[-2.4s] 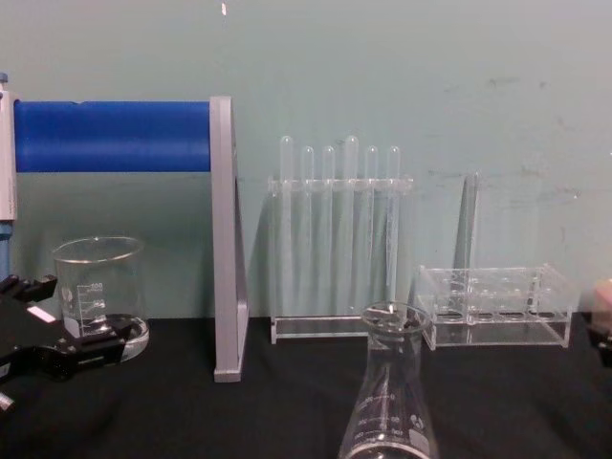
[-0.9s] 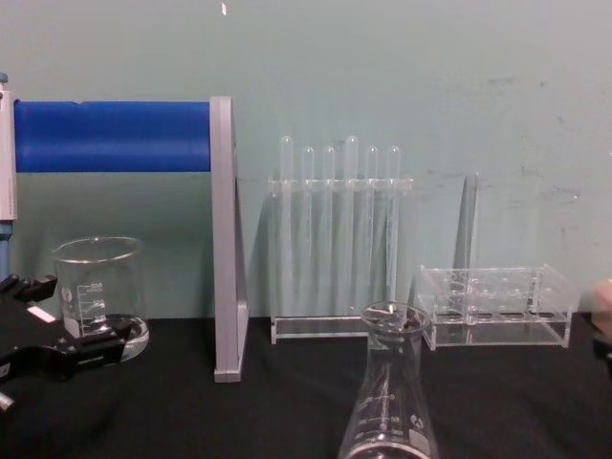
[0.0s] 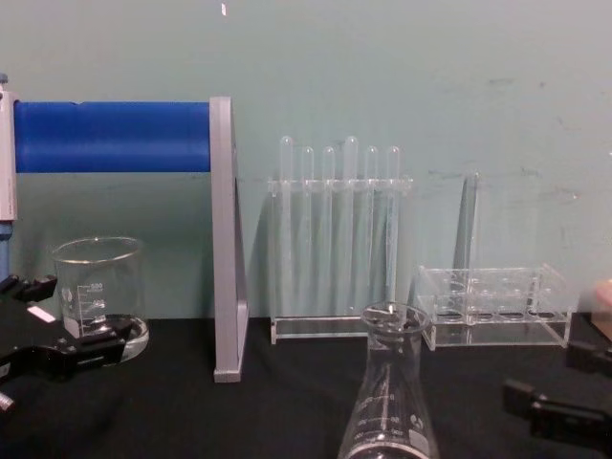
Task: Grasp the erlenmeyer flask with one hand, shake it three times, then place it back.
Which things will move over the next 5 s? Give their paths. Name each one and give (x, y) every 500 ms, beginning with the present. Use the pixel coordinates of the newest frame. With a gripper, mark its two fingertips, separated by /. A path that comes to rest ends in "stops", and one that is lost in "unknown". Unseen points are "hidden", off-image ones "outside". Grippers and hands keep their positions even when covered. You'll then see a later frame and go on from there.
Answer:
glass erlenmeyer flask: (390, 423) (390, 423) (390, 423) (390, 423) (390, 423) (390, 423) (390, 423) (401, 408) (414, 388) (426, 363) (431, 348)
robot's right gripper: (508, 388)/(570, 349) (440, 398)/(500, 352) (393, 379)/(454, 334) (361, 366)/(423, 323) (343, 361)/(406, 319) (343, 360)/(407, 318) (354, 351)/(395, 325) (361, 347)/(390, 328) (390, 299)/(420, 284) (404, 265)/(435, 252) (403, 265)/(434, 252)

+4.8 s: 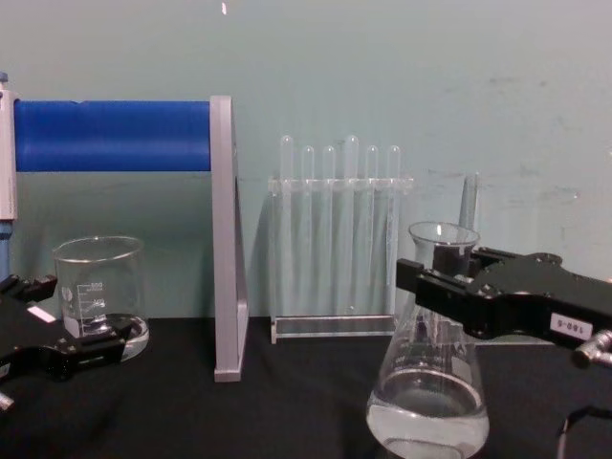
glass erlenmeyer flask: (432, 348) (426, 352) (385, 379) (302, 433) (306, 436) (363, 404) (419, 373) (475, 342) (407, 366) (355, 387) (340, 391)
robot's right gripper: (404, 266)/(435, 252) (402, 267)/(433, 253) (360, 287)/(393, 271) (243, 359)/(282, 331) (246, 364)/(284, 335) (358, 294)/(391, 277) (470, 258)/(503, 247) (473, 260)/(505, 248) (373, 287)/(406, 270) (290, 315)/(327, 293) (302, 302)/(338, 283)

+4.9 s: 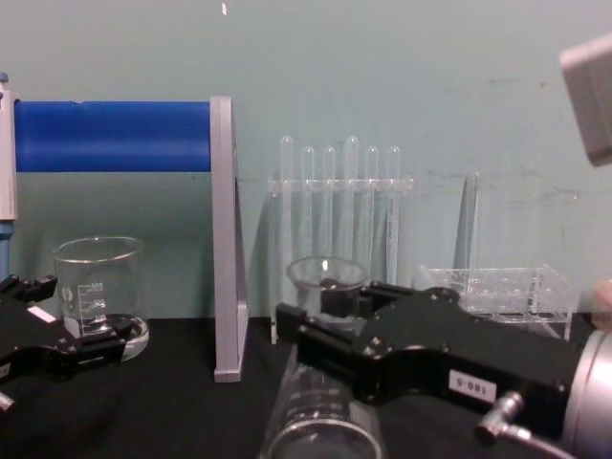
glass erlenmeyer flask: (323, 401) (405, 352) (512, 317) (532, 312) (444, 348) (358, 388) (372, 382) (452, 338) (530, 308) (505, 318) (483, 331)
robot's right gripper: (286, 310)/(323, 289) (390, 264)/(422, 252) (498, 240)/(530, 232) (515, 237)/(547, 229) (405, 270)/(438, 259) (326, 298)/(361, 283) (347, 292)/(381, 277) (435, 255)/(467, 245) (511, 235)/(544, 228) (503, 241)/(535, 233) (447, 257)/(479, 247)

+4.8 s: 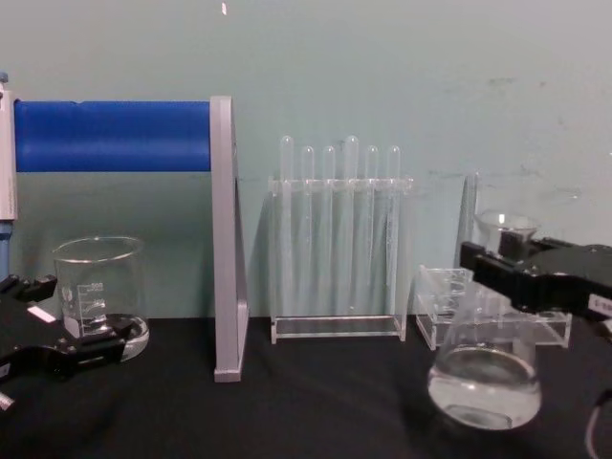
glass erlenmeyer flask: (491, 324) (470, 342) (450, 359) (432, 378) (428, 400) (426, 414) stops
robot's right gripper: (468, 248)/(501, 239) (417, 271)/(449, 259) (408, 275)/(440, 263) (403, 300)/(435, 287) (398, 329)/(430, 316) (397, 336)/(429, 323) (397, 338)/(429, 325) (385, 344)/(440, 321) (378, 348)/(449, 318) (408, 365)/(477, 334) (477, 389)/(542, 351)

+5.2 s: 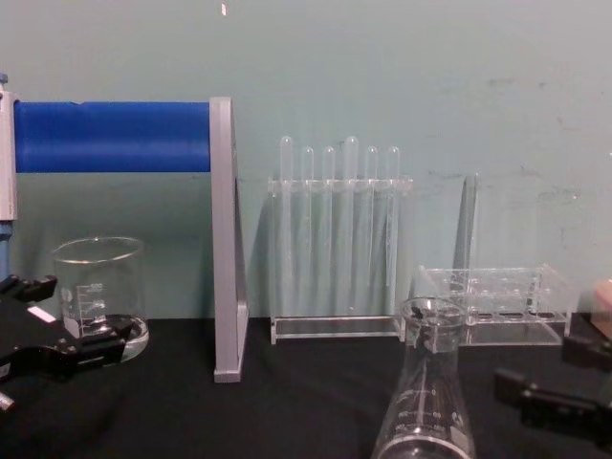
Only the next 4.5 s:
robot's right gripper: (505, 373)/(572, 339) (569, 324)/outside (584, 318)/outside stops

